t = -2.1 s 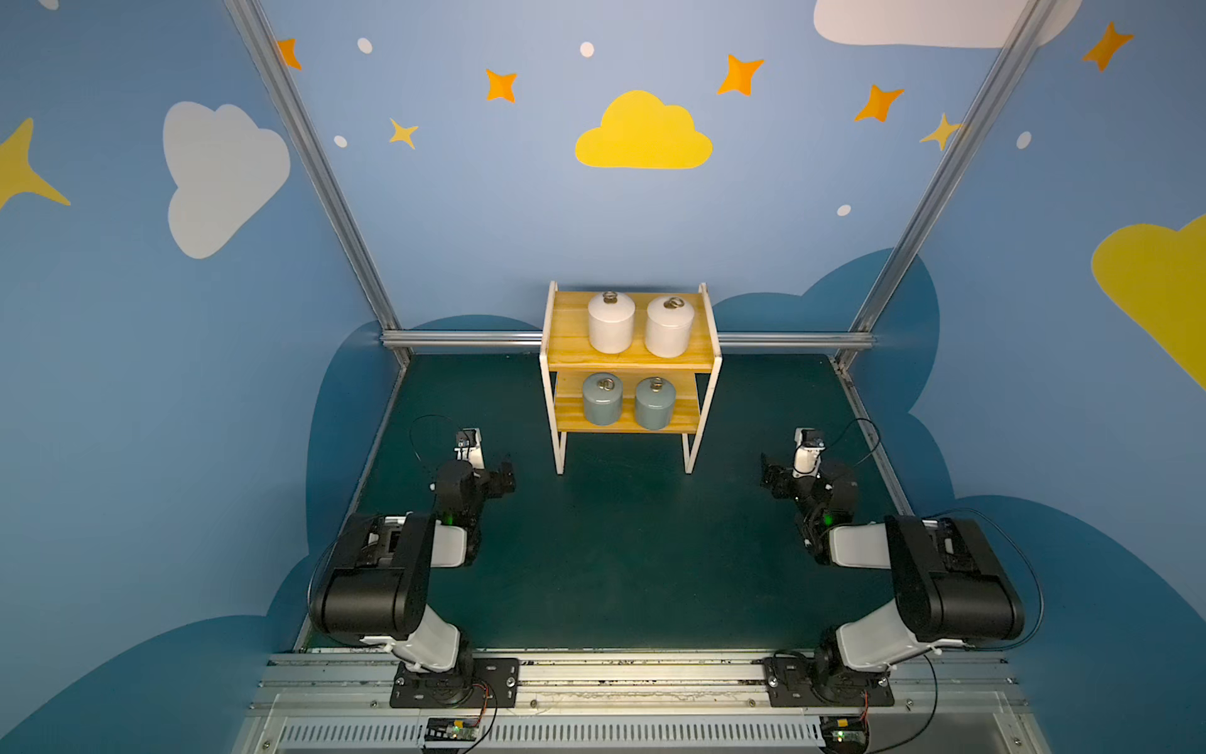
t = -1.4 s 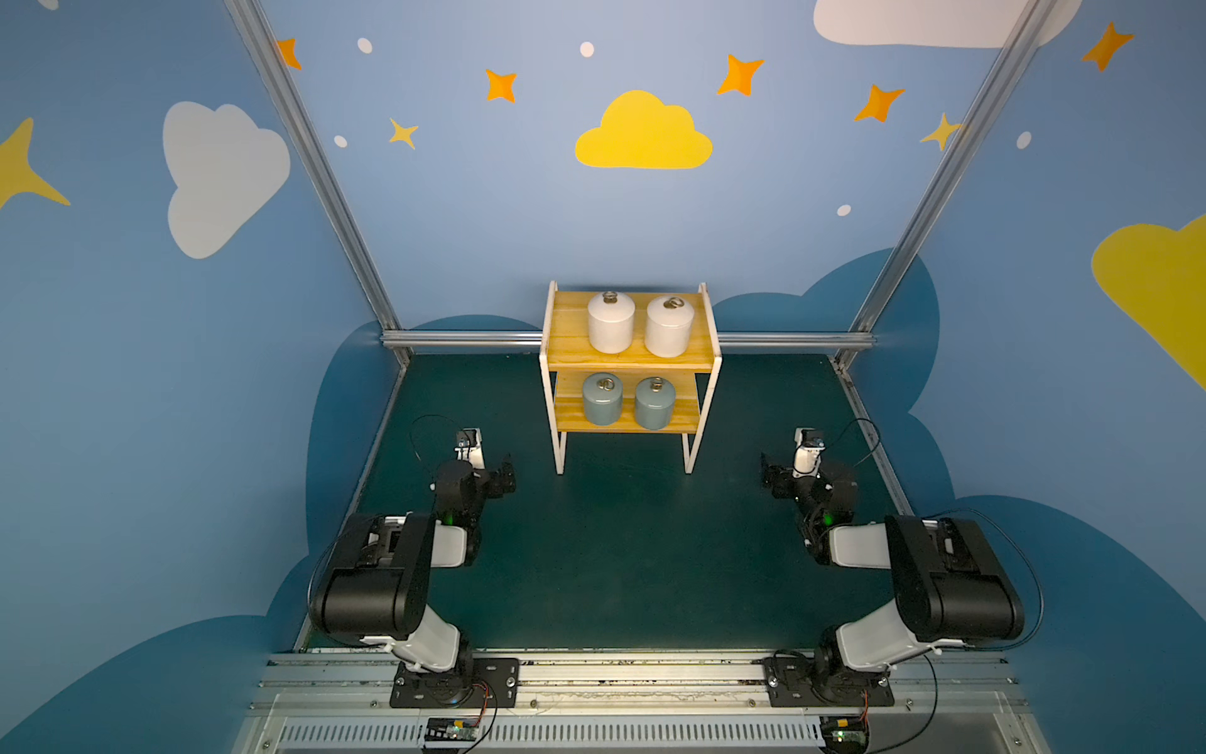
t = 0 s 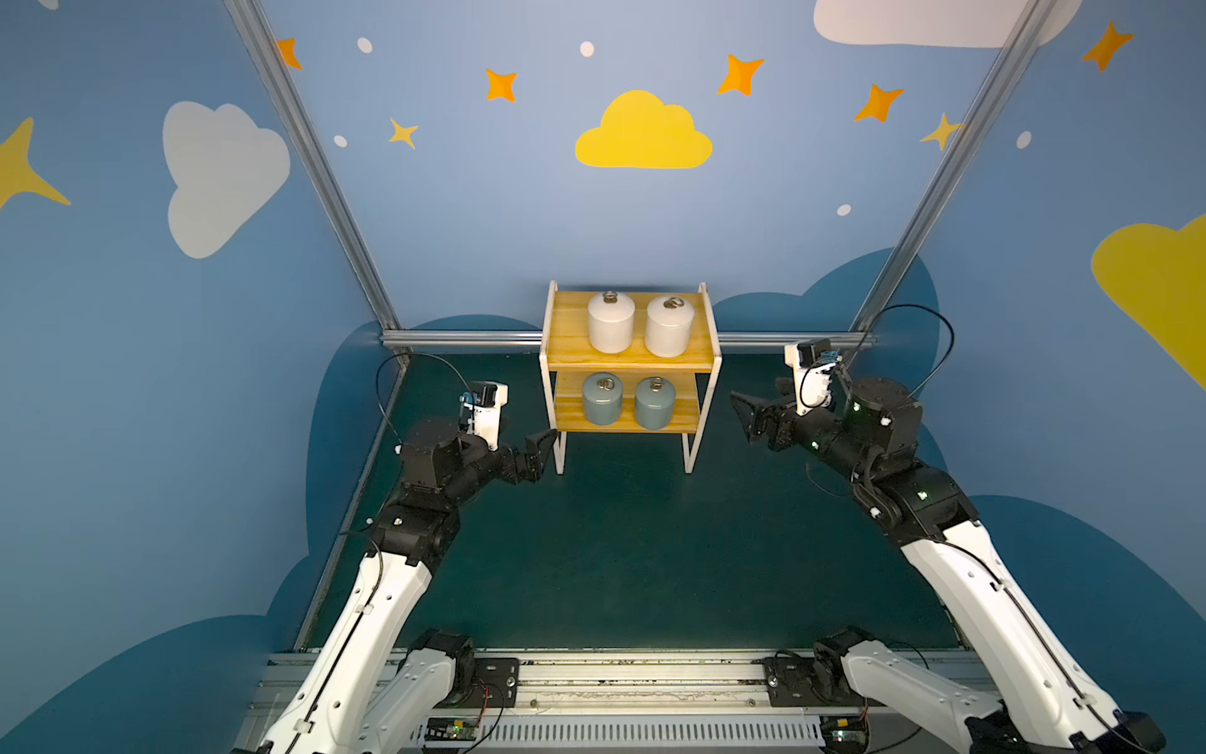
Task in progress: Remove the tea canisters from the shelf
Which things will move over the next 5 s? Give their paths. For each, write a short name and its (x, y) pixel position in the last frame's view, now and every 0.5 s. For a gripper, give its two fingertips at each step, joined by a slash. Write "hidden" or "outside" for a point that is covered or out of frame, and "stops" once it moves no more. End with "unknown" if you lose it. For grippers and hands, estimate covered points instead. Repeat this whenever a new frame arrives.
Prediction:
white tea canister: (669, 326) (669, 326) (669, 326) (669, 326) (669, 326) (669, 326) (671, 325) (674, 330) (678, 337) (678, 383) (688, 469)
left gripper: (558, 432)/(522, 420) (573, 423)/(537, 410) (588, 420)/(552, 405) (596, 424)/(558, 407) (599, 430)/(560, 407) (599, 436)/(561, 409) (599, 437)/(562, 411) (598, 437)/(560, 412) (597, 437)/(558, 413) (594, 445)/(554, 424) (590, 451)/(548, 435)
right gripper: (729, 394)/(771, 385) (694, 373)/(738, 359) (667, 345)/(710, 332) (650, 339)/(695, 324) (644, 332)/(692, 319) (641, 329)/(690, 317) (644, 325)/(690, 315) (647, 331)/(693, 321) (650, 339)/(697, 328) (648, 390)/(699, 373) (661, 483)/(709, 460)

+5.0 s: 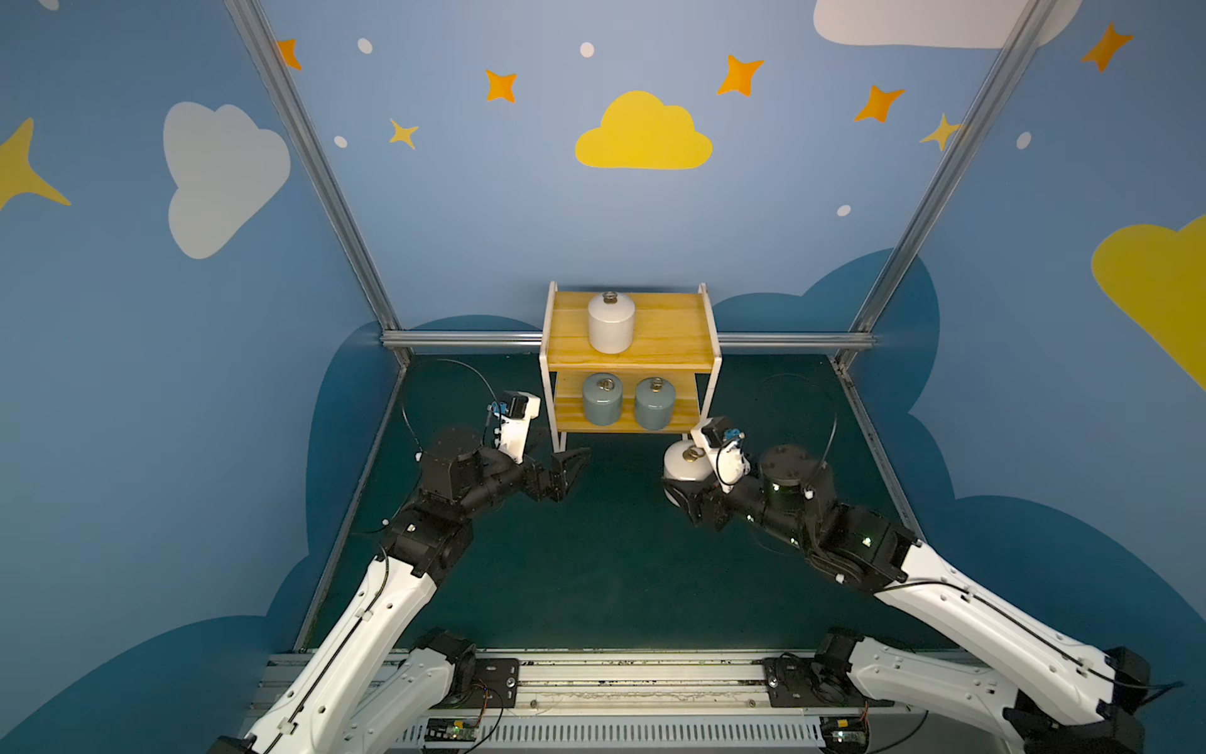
white tea canister: (688, 469) (699, 535) (707, 564) stops
right gripper: (661, 483)/(709, 460) (678, 552)/(720, 526) (688, 578)/(728, 554) stops

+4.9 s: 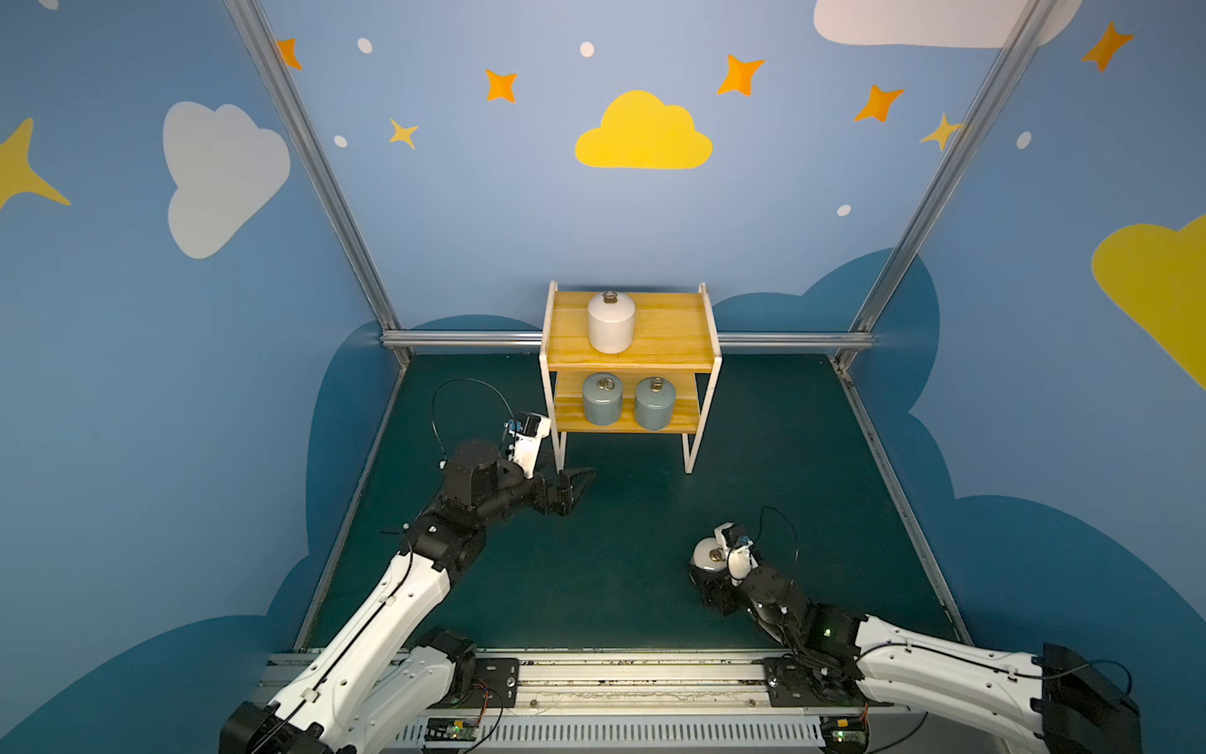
left gripper: (596, 469)/(558, 452) (596, 473)/(559, 454) (596, 466)/(560, 447) (596, 431)/(560, 412) (607, 395)/(569, 378) (620, 361)/(581, 346) (632, 333)/(590, 320) stops
right gripper: (688, 571)/(733, 552) (686, 568)/(733, 548) (687, 540)/(731, 527) (695, 509)/(737, 498) (700, 493)/(740, 482) (704, 480)/(743, 470) (707, 469)/(745, 460) stops

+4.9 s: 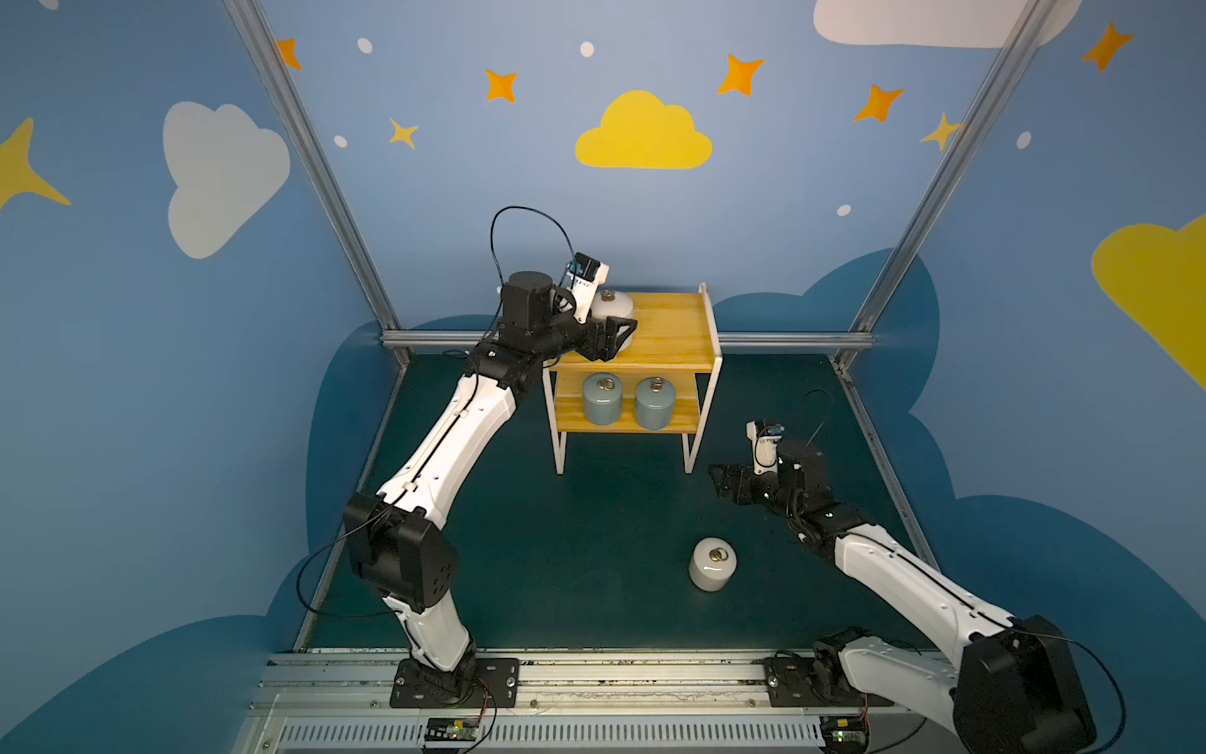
white tea canister: (610, 319) (612, 342) (621, 406) (639, 488) (653, 529) (663, 550) (665, 557) stops
left gripper: (637, 320)/(592, 313) (640, 346)/(593, 335) (648, 412)/(601, 397) (661, 502)/(620, 479) (672, 544)/(634, 518) (679, 565)/(644, 538) (682, 569)/(646, 544) stops

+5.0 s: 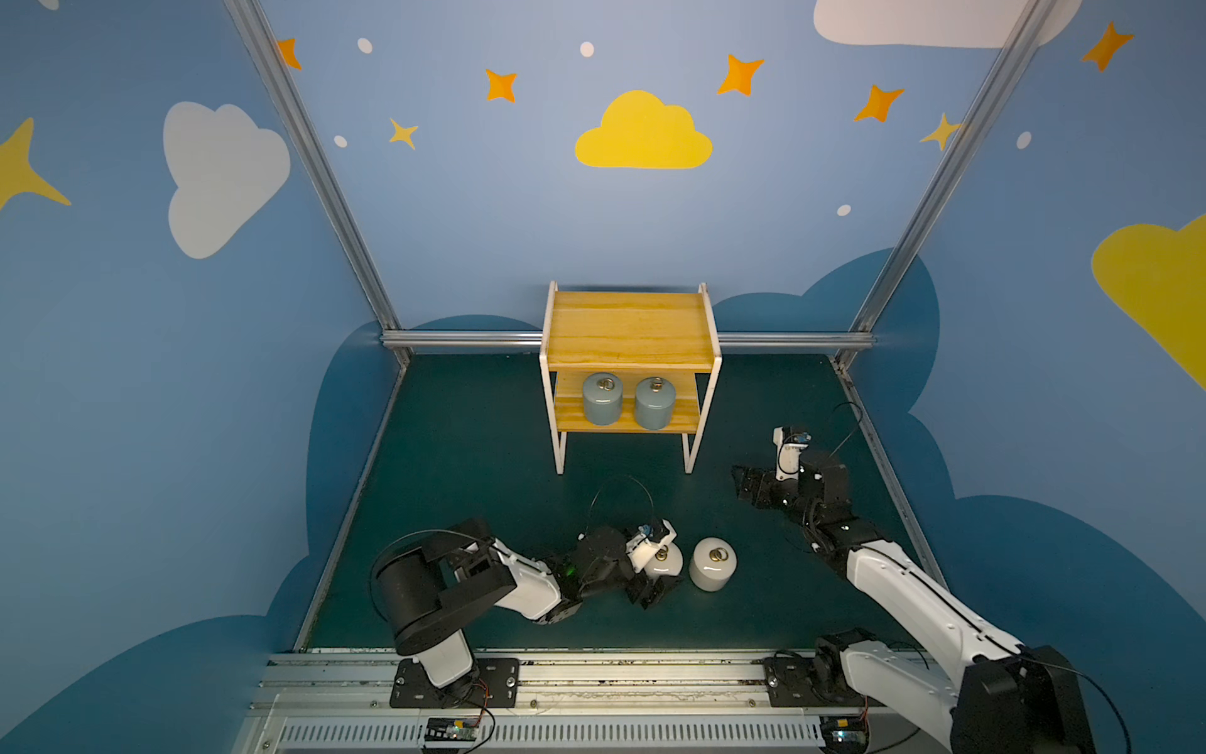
left gripper: (680, 579)/(643, 547) (680, 579)/(643, 547) (680, 574)/(643, 542) (652, 550)/(615, 524) (620, 524)/(582, 504) (588, 498)/(550, 484) stops
right gripper: (733, 466)/(773, 460) (735, 466)/(773, 460) (733, 467)/(773, 462) (702, 465)/(741, 458) (667, 463)/(705, 453) (631, 460)/(669, 449) (631, 445)/(671, 435) (630, 432)/(673, 425) (629, 423)/(673, 419) (628, 417)/(673, 413) (626, 411)/(673, 407)

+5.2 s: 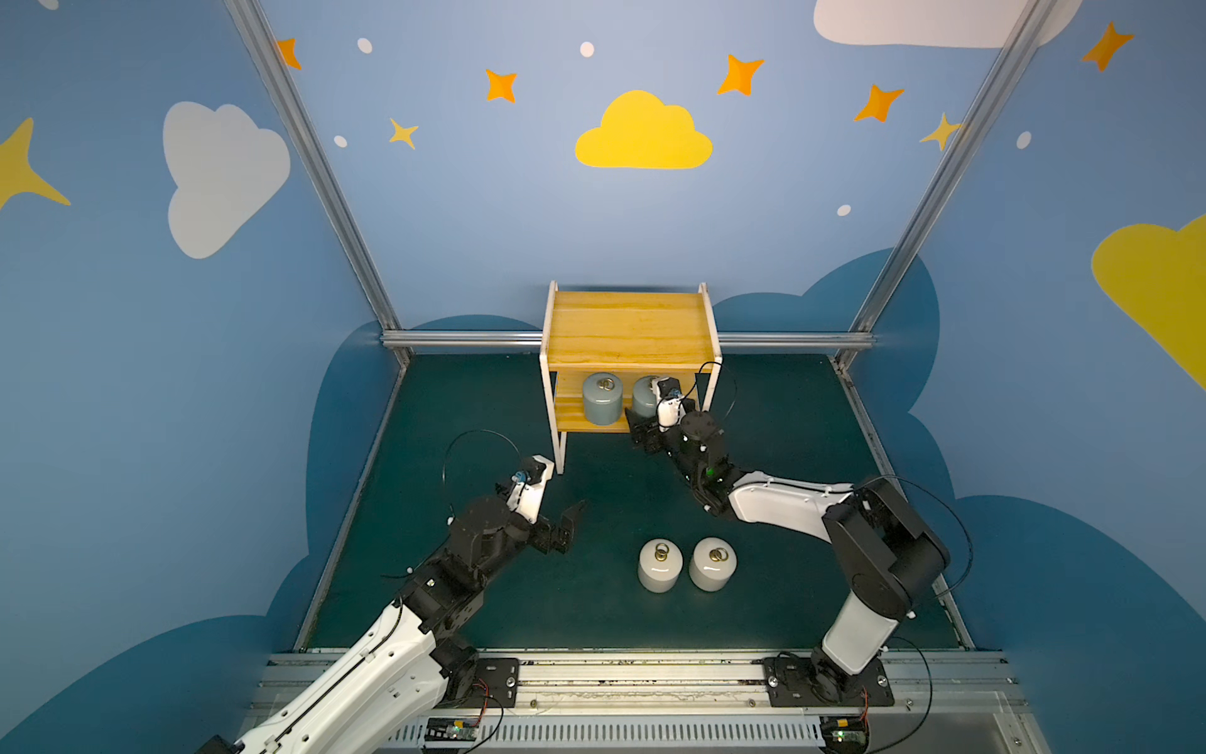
blue-grey tea canister: (652, 402) (652, 401) (652, 400) (645, 410) (626, 442) (605, 484) (599, 515) (599, 540) (600, 550) (600, 559) (601, 562)
left gripper: (582, 501)/(545, 488) (584, 500)/(545, 486) (582, 500)/(545, 486) (580, 497)/(541, 485) (572, 492)/(532, 483) (560, 486)/(520, 480) (549, 478)/(509, 476) (541, 471)/(501, 471) stops
right gripper: (626, 409)/(673, 405) (626, 401)/(673, 399) (627, 400)/(673, 398) (622, 412)/(666, 409) (604, 448)/(648, 441) (584, 496)/(628, 483) (578, 532)/(624, 516) (577, 557)/(624, 542) (578, 565)/(625, 551) (577, 574)/(624, 559) (579, 575)/(626, 562)

